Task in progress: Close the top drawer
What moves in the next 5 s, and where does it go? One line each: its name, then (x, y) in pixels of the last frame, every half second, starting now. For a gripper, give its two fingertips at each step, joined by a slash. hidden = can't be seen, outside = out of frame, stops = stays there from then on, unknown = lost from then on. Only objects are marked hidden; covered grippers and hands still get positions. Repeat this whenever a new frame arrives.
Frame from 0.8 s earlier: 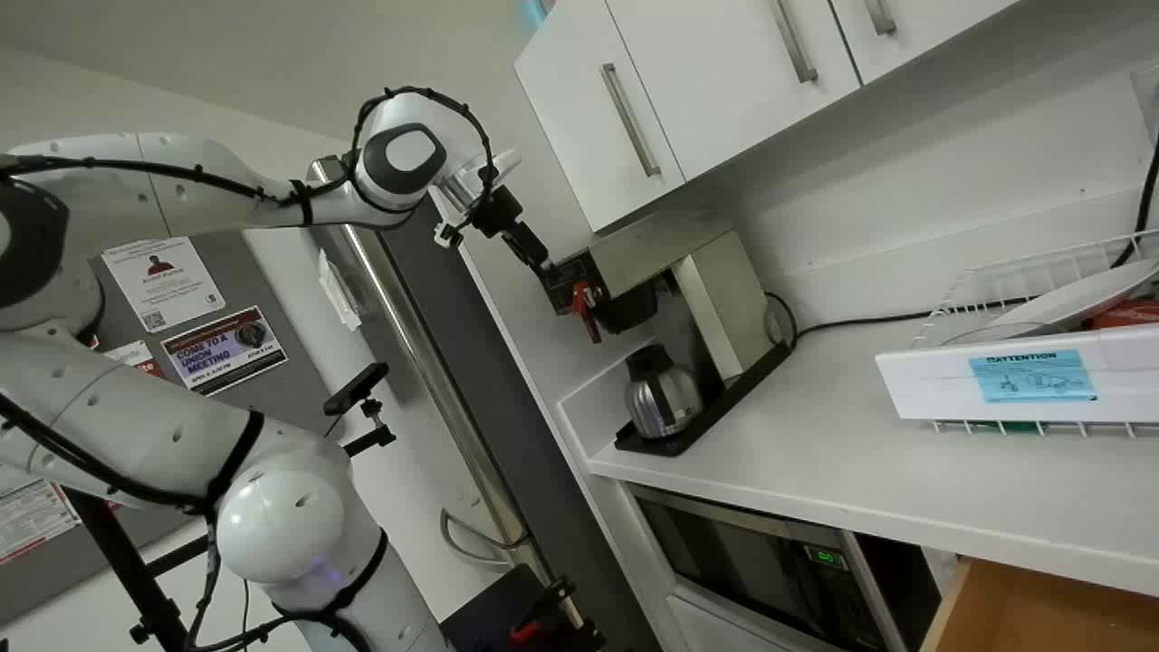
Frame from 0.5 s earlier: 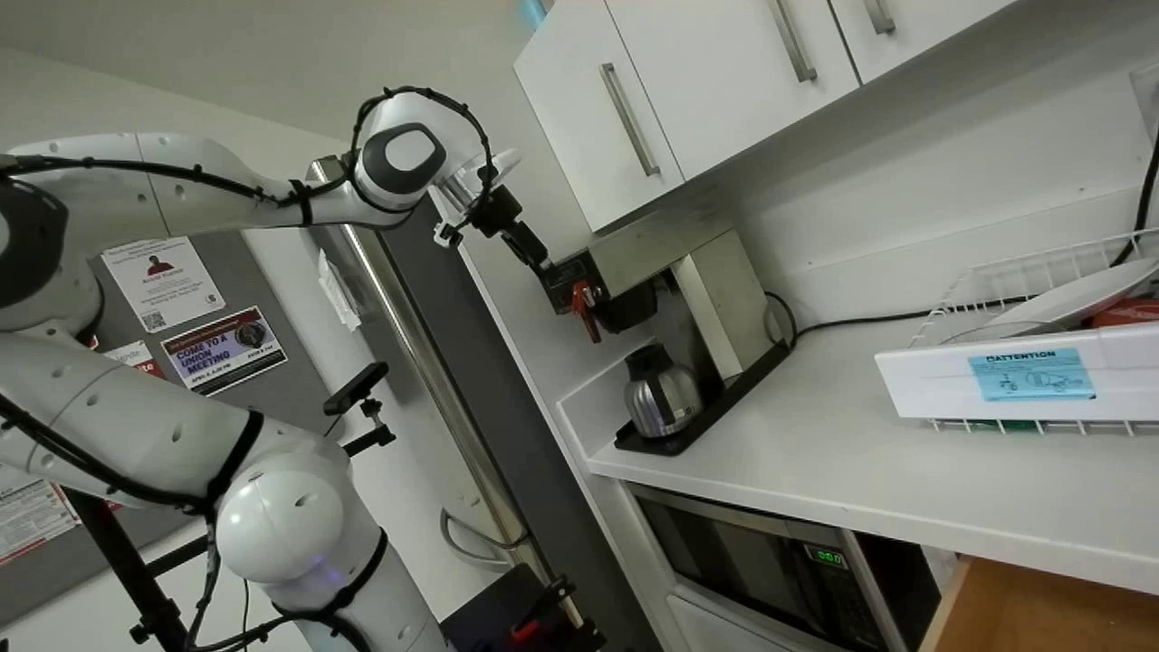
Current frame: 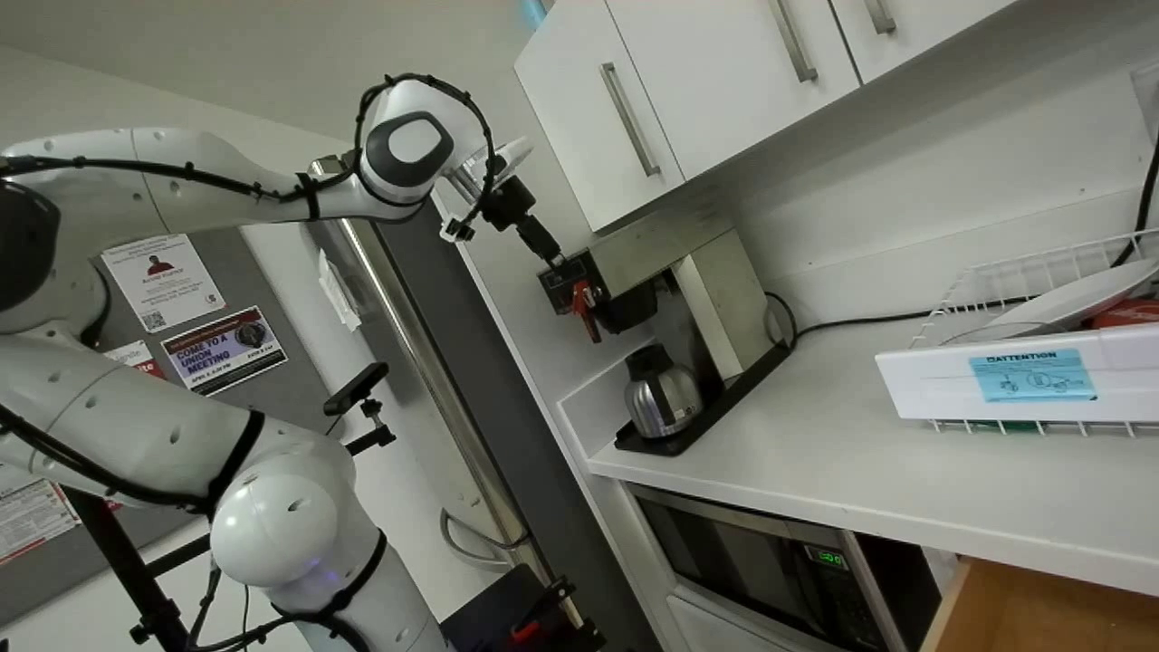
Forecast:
gripper: (572, 275)/(564, 271) (619, 326)/(622, 304) (654, 430)/(675, 380) (652, 445)/(678, 390) (692, 517)/(745, 444) outside/(835, 634) outside outside outside outside outside

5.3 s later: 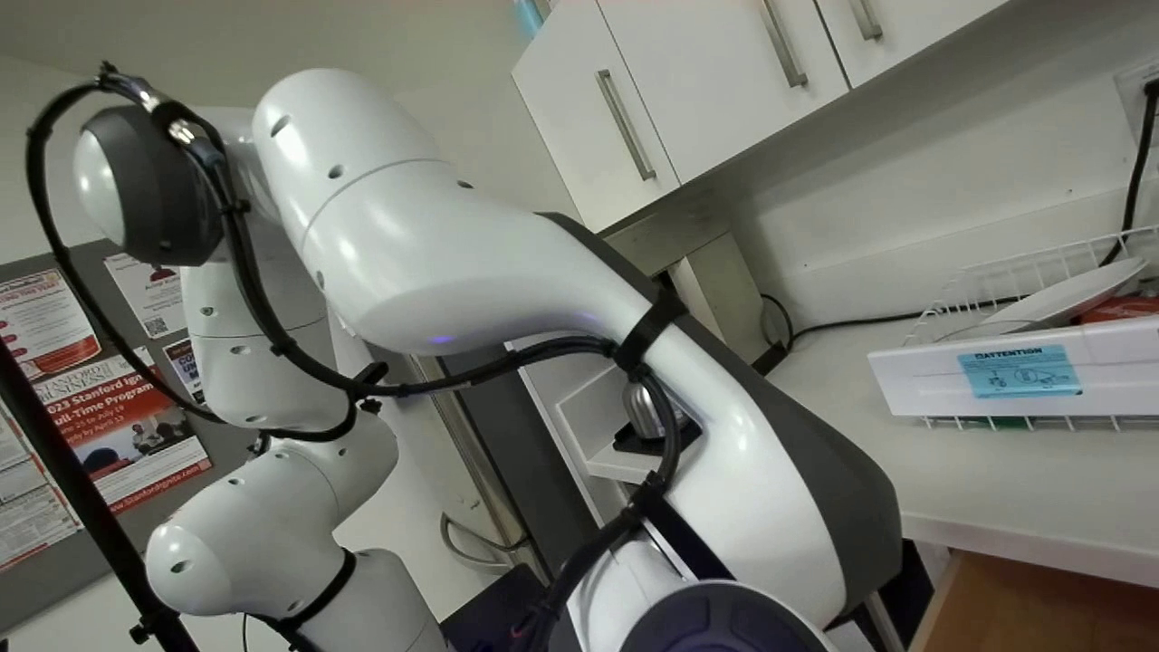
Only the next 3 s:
wooden drawer with white front: (1068, 630) (1068, 628) (1068, 626) (1068, 625) hidden hidden (1065, 605)
gripper: outside outside outside outside outside (1117, 634)/(1118, 633) (992, 603)/(993, 602)

